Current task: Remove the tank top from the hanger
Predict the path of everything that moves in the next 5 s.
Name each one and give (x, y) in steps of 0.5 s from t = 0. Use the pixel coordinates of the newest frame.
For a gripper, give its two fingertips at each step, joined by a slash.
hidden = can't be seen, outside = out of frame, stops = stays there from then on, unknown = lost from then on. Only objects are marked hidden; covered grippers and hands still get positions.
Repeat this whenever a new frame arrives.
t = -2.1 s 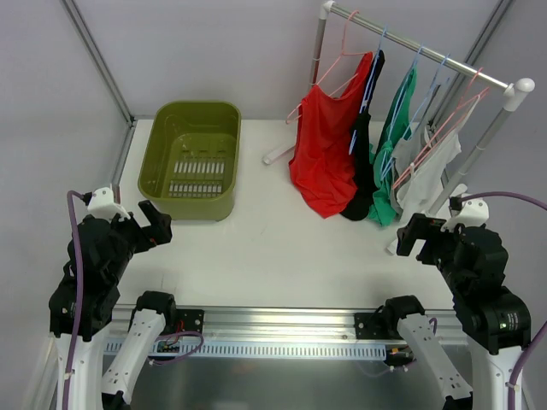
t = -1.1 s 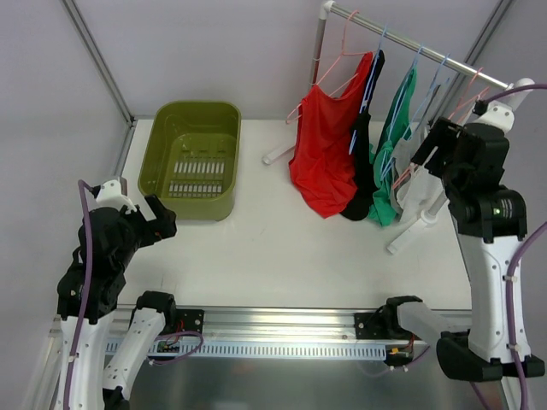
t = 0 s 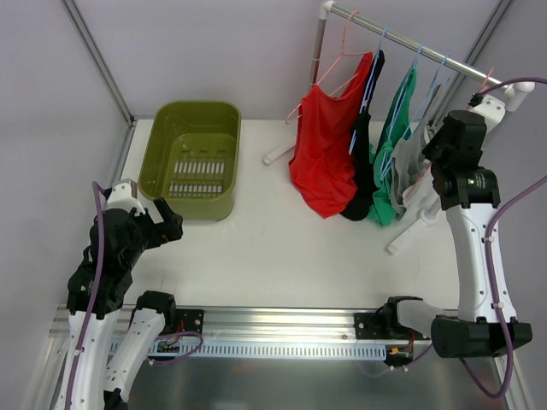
white tank top: (436, 170) (437, 177) (420, 222) (392, 257) (356, 257) (339, 240) (304, 227) (284, 244) (280, 255) stops
pink wire hanger: (453, 135) (460, 149) (455, 201) (442, 225) (415, 215) (385, 217) (341, 177) (322, 97) (381, 110) (456, 175) (452, 172)
robot's left gripper: (148, 224)/(180, 216) (159, 208)/(191, 203) (277, 147)/(298, 168) (355, 139)/(374, 176) (364, 146)/(376, 165) (344, 152)/(344, 152) (242, 122)/(242, 122) (279, 196)/(279, 196) (256, 208)/(257, 208) (220, 205)/(251, 210) (215, 213)/(246, 220)
robot's right gripper: (441, 142)/(441, 142) (447, 159)/(447, 159) (436, 233)/(436, 233) (438, 265)/(438, 265) (418, 244)/(419, 243) (396, 240)/(396, 240) (365, 225)/(365, 225) (298, 114)/(298, 114) (395, 126)/(395, 126) (443, 212)/(443, 212) (433, 179)/(434, 180)

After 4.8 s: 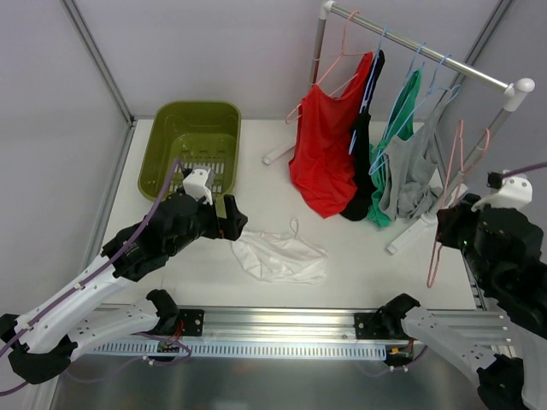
white tank top: (280, 255) (280, 255) (280, 255) (280, 255) (280, 255) (282, 257) (283, 259) (275, 231) (238, 125) (201, 127) (199, 162)
pink wire hanger: (454, 195) (450, 138) (460, 130) (452, 138) (455, 137) (455, 134) (454, 132) (449, 132) stops
robot's left gripper: (216, 211)/(246, 217) (214, 217)/(244, 225) (217, 219)/(247, 227) (219, 220)/(249, 229) (225, 221)/(255, 231) (256, 236)/(283, 250) (270, 254)/(294, 267) (282, 245)/(283, 245) (243, 119)/(245, 119) (193, 104)/(194, 104) (172, 116)/(201, 105)
robot's right gripper: (442, 210)/(442, 210) (435, 143)/(435, 144) (446, 139)/(447, 139) (437, 149)/(438, 149) (431, 141)/(464, 160) (451, 182)/(491, 201) (407, 191)/(442, 198) (397, 194)/(431, 194) (395, 194)/(428, 193) (394, 197)/(429, 193) (401, 183)/(437, 185)

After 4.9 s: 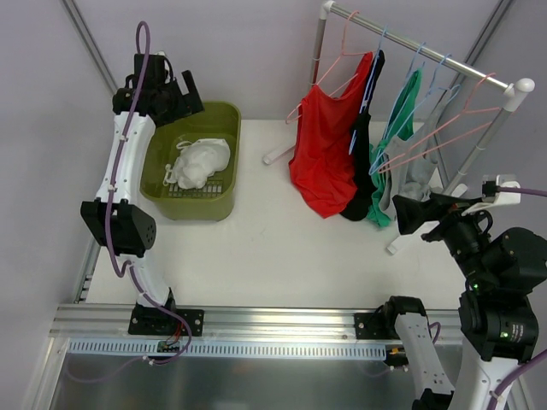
pink wire hanger: (450, 131) (450, 132) (452, 135) (456, 138) (466, 141) (463, 141) (469, 140) stops
gray tank top: (409, 168) (409, 168) (410, 168) (412, 168) (415, 167) (411, 180) (401, 207) (353, 233) (336, 238) stops
blue wire hanger: (417, 114) (417, 114) (418, 116) (420, 118) (425, 119) (420, 159) (420, 188) (377, 183) (358, 181) (355, 185) (352, 188)
robot's left gripper: (174, 119)/(203, 108) (170, 162)/(204, 156) (172, 213)/(204, 211) (179, 216)/(210, 216) (180, 216)/(211, 216) (186, 215)/(217, 216) (215, 183)/(238, 191) (246, 144)/(265, 171) (279, 134)/(301, 157) (310, 137)/(317, 144) (314, 136)/(314, 136)
robot's right gripper: (396, 194)/(431, 193) (398, 132)/(427, 139) (402, 112)/(413, 117) (413, 117)/(413, 117) (418, 116)/(418, 116) (412, 159)/(412, 159) (404, 215)/(404, 215) (383, 202)/(383, 202) (363, 188)/(363, 188) (360, 195)/(360, 195) (359, 199)/(359, 199)

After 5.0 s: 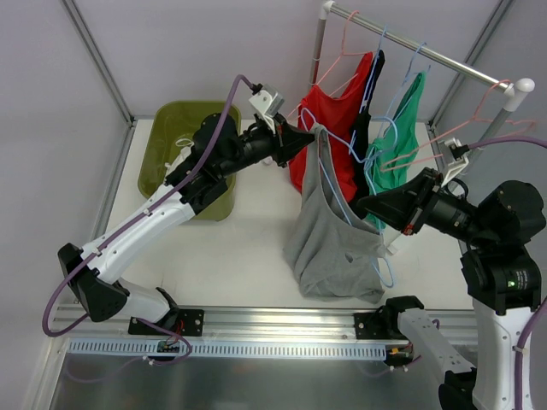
gray tank top: (335, 239) (330, 232) (330, 249) (331, 256) (332, 261) (332, 265) stops
blue wire hanger: (352, 188) (343, 199) (361, 146) (386, 107) (394, 106) (384, 108) (440, 145) (424, 162) (435, 114) (434, 117) (431, 119)
robot's left gripper: (313, 135)/(314, 135) (275, 118)/(275, 118) (298, 154)/(298, 154) (304, 210)/(304, 210) (289, 238)/(289, 238) (280, 237)/(280, 237) (226, 213)/(256, 220) (183, 216)/(216, 224) (185, 231)/(217, 241) (184, 230)/(216, 240) (194, 229)/(225, 238)
robot's right gripper: (359, 200)/(359, 200) (353, 224)/(353, 224) (359, 205)/(359, 205) (371, 135)/(371, 135) (404, 143)/(404, 143) (371, 137)/(371, 137) (426, 167)/(426, 167) (412, 160)/(412, 160) (427, 104)/(427, 104) (426, 115)/(426, 115) (412, 119)/(428, 135)

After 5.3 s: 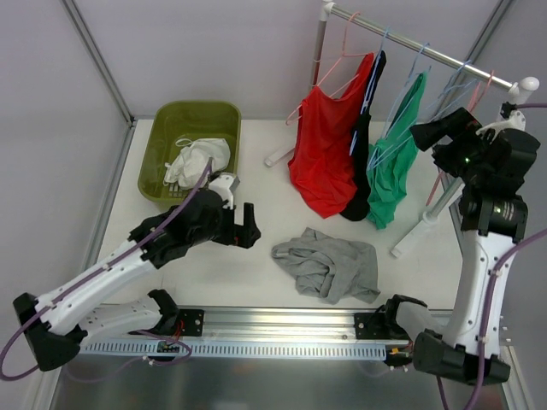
gray tank top: (329, 265) (329, 265) (336, 267) (326, 268) (275, 200) (230, 97) (195, 111) (207, 135) (208, 150) stops
blue wire hanger: (429, 115) (431, 120) (433, 121) (431, 118) (431, 118) (435, 122) stops
robot's left gripper: (231, 226)/(260, 233) (283, 226)/(307, 238) (321, 260)/(343, 279) (321, 268)/(322, 268) (273, 204)/(274, 204) (216, 64)/(218, 64) (185, 67)/(186, 67) (157, 73)/(194, 69) (167, 176)/(199, 170) (153, 205)/(186, 202) (162, 211)/(194, 208)
robot's right gripper: (414, 127)/(436, 146) (411, 168)/(439, 176) (401, 203)/(434, 205) (407, 215)/(443, 216) (412, 219)/(449, 222) (416, 218)/(455, 220) (417, 212)/(457, 213) (403, 186)/(438, 184) (381, 100)/(399, 107) (386, 98)/(406, 105) (391, 108)/(394, 109)

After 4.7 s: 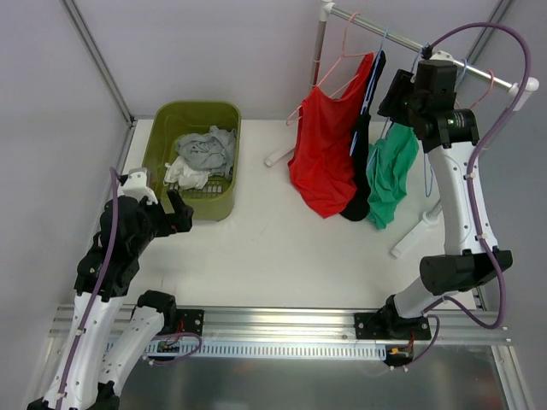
green tank top: (393, 158) (393, 158) (395, 155) (392, 159) (400, 185) (365, 237) (335, 257) (325, 255) (323, 255) (310, 256) (306, 259)
blue wire hanger: (400, 107) (402, 107) (409, 107) (415, 128) (456, 164) (409, 183) (366, 192) (355, 198) (355, 203) (366, 201) (386, 170)
robot's left gripper: (159, 211)/(191, 208) (164, 211)/(195, 208) (164, 211)/(196, 208) (167, 211)/(199, 209) (206, 162)/(226, 171) (257, 140)/(265, 176) (289, 141)/(311, 169) (294, 145)/(311, 162) (282, 144)/(283, 145) (248, 145)/(249, 145) (243, 207)/(269, 217)
robot's right gripper: (383, 105)/(399, 111) (392, 108)/(392, 108) (401, 104)/(401, 104) (405, 128)/(405, 128) (439, 202)/(439, 202) (422, 245)/(422, 245) (358, 203)/(358, 203) (359, 209)/(359, 209) (355, 221)/(355, 221) (365, 259)/(365, 259) (374, 167)/(374, 167)

